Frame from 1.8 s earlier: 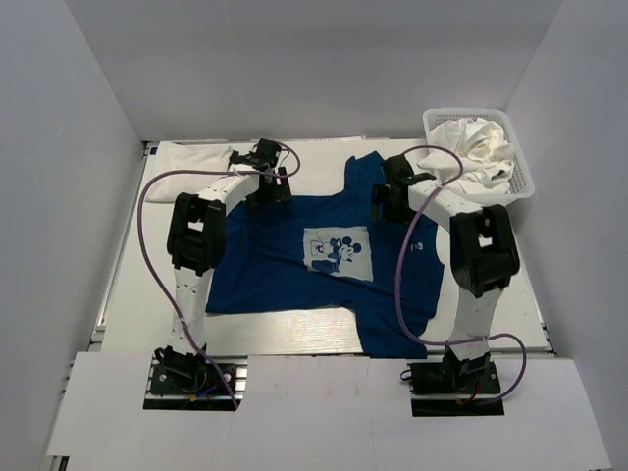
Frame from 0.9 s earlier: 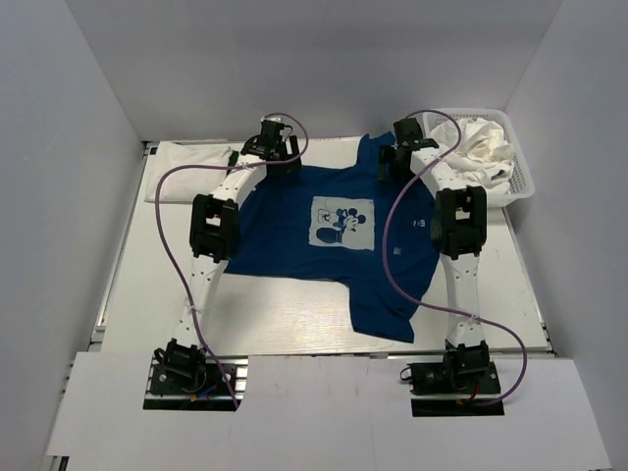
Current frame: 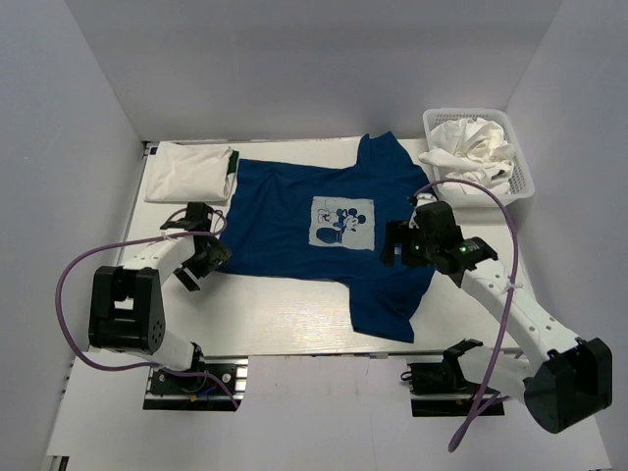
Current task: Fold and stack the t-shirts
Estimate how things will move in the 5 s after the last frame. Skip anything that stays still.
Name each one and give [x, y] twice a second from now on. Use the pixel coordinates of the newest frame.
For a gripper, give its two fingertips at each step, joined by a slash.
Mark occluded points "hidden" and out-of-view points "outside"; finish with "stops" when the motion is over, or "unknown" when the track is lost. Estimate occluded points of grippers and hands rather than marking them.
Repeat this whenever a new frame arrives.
blue Mickey Mouse t-shirt: [335, 230] [335, 230] [335, 230] [335, 233] [339, 249] [339, 245] [332, 234] [334, 231] stops
robot's left gripper: [199, 287]/[223, 267] [213, 273]/[219, 267] [215, 271]/[215, 271] [214, 270]/[214, 270] [210, 277]/[210, 277] [207, 250]/[207, 250] [213, 220]/[213, 220] [222, 209]/[222, 209] [217, 213]/[237, 192] [216, 229]/[238, 209] [213, 248]/[237, 229]
robot's right gripper: [381, 256]/[411, 256] [380, 307]/[410, 304] [369, 338]/[394, 325] [383, 343]/[383, 343] [374, 362]/[374, 362] [372, 323]/[372, 323] [391, 271]/[391, 271] [402, 249]/[402, 249] [394, 218]/[413, 215] [369, 251]/[396, 252] [359, 249]/[384, 252]

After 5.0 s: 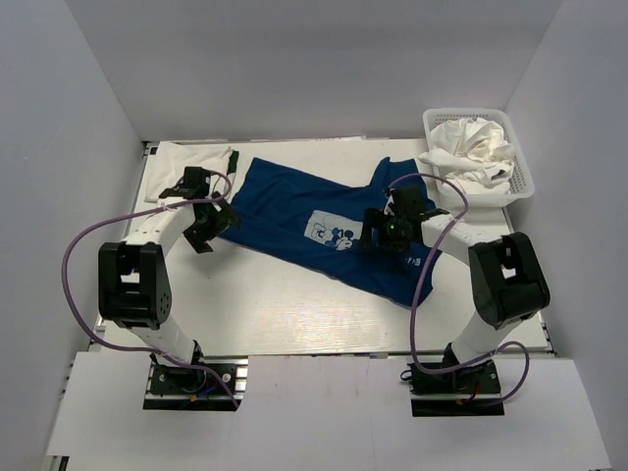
blue Mickey Mouse t-shirt: [336, 229] [336, 229] [336, 229] [336, 229] [336, 229] [336, 229] [332, 231] [327, 267] [326, 272] stops
robot's left gripper: [212, 249]/[237, 230] [205, 246]/[230, 226] [225, 235]/[249, 217] [249, 243]/[273, 227] [244, 247]/[268, 232] [241, 233]/[266, 220] [239, 242]/[264, 229] [221, 302]/[248, 284] [213, 220]/[240, 204] [217, 225]/[241, 213] [215, 221]/[232, 211]
robot's right gripper: [358, 247]/[383, 250] [337, 194]/[361, 195] [379, 239]/[409, 239] [385, 250]/[414, 249] [419, 238]/[449, 239] [376, 242]/[406, 243] [370, 275]/[399, 278] [378, 306]/[407, 310] [369, 207]/[399, 208] [377, 181]/[405, 182] [369, 190]/[395, 189]

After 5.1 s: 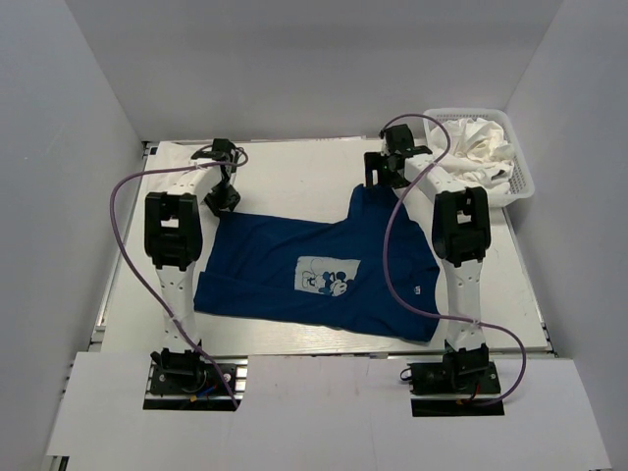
blue Mickey Mouse t-shirt: [326, 272] [326, 272] [324, 276] [320, 287] stops
robot's left gripper: [220, 218]/[230, 211] [226, 216]/[226, 216] [218, 223]/[218, 223] [210, 253]/[210, 253] [182, 281]/[208, 263] [195, 270]/[221, 252] [216, 269]/[216, 269] [212, 252]/[212, 252] [204, 271]/[212, 265] [207, 277]/[213, 272] [211, 243]/[211, 243]
robot's right gripper: [369, 188]/[395, 187] [384, 192]/[384, 192] [397, 213]/[397, 213] [400, 259]/[400, 259] [383, 312]/[412, 312] [378, 278]/[408, 276] [377, 284]/[382, 282] [368, 286]/[368, 286] [343, 322]/[360, 312] [342, 294]/[361, 281] [347, 300]/[368, 288]

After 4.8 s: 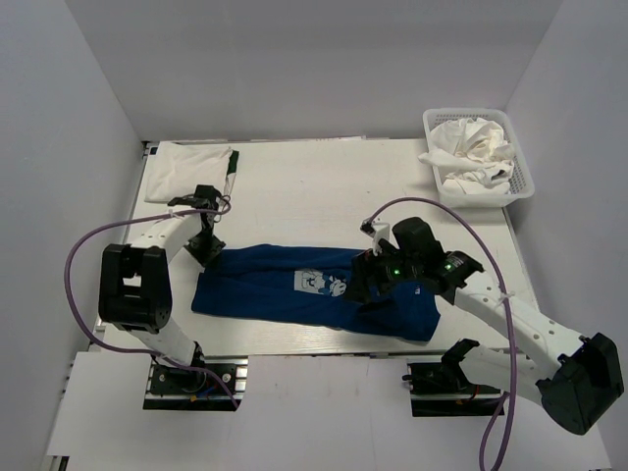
blue Mickey Mouse t-shirt: [318, 289] [317, 288] [317, 288] [317, 288] [317, 288] [317, 289] [315, 292] [312, 293] [305, 267] [310, 260] [317, 256]
robot's left gripper: [211, 267]/[211, 267] [209, 226]/[209, 226] [192, 271]/[215, 251] [202, 235]/[226, 214] [233, 242]/[258, 226] [231, 265]/[257, 250] [230, 265]/[256, 250] [224, 267]/[249, 252] [221, 278]/[246, 261] [233, 308]/[260, 292] [241, 261]/[272, 249]
robot's right gripper: [342, 296]/[362, 283] [353, 310]/[376, 300] [351, 318]/[372, 307] [347, 334]/[361, 322] [355, 309]/[376, 296] [356, 313]/[383, 307] [346, 332]/[368, 330] [373, 306]/[404, 310] [364, 251]/[392, 253] [349, 194]/[374, 194] [346, 191]/[370, 189]

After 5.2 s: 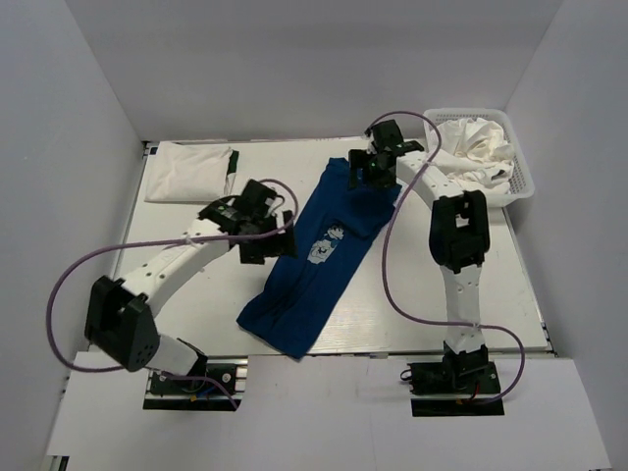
blue Mickey Mouse t-shirt: [320, 254] [318, 252] [325, 237] [332, 227] [332, 227] [332, 227] [331, 227] [329, 232] [328, 226] [328, 216] [328, 209]
robot's left gripper: [265, 261]/[297, 256] [267, 308]/[298, 313] [307, 294]/[337, 298] [287, 269]/[321, 270] [270, 300]/[300, 297] [294, 304]/[306, 303] [298, 311]/[298, 311] [295, 314]/[295, 314] [295, 316]/[295, 316] [300, 234]/[300, 234] [299, 211]/[299, 211]
robot's right gripper: [349, 189]/[375, 190] [351, 219]/[377, 222] [337, 179]/[359, 183] [344, 171]/[366, 172] [354, 259]/[379, 258] [362, 307]/[386, 309] [360, 316]/[372, 318] [365, 320]/[365, 320] [363, 320]/[363, 320] [353, 233]/[353, 233] [357, 207]/[357, 207]

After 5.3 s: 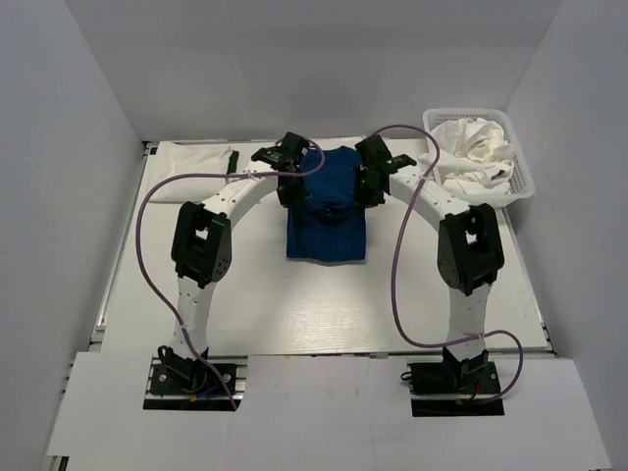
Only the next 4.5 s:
blue Mickey Mouse t-shirt: [328, 205] [328, 204] [328, 204] [328, 204] [328, 204] [328, 204] [328, 203] [328, 202] [332, 217] [332, 201]
robot's left gripper: [301, 208]/[301, 208] [278, 195]/[305, 185] [258, 246]/[287, 238] [251, 251]/[281, 242] [267, 260]/[289, 256] [285, 258]/[294, 257] [294, 256]/[294, 256] [284, 242]/[284, 242] [283, 269]/[283, 269] [290, 190]/[290, 190]
robot's right gripper: [359, 207]/[359, 207] [340, 186]/[366, 188] [315, 218]/[337, 216] [300, 172]/[323, 174] [346, 220]/[372, 221] [351, 258]/[375, 260] [359, 257]/[359, 257] [364, 249]/[364, 249] [373, 278]/[373, 278] [372, 203]/[372, 203]

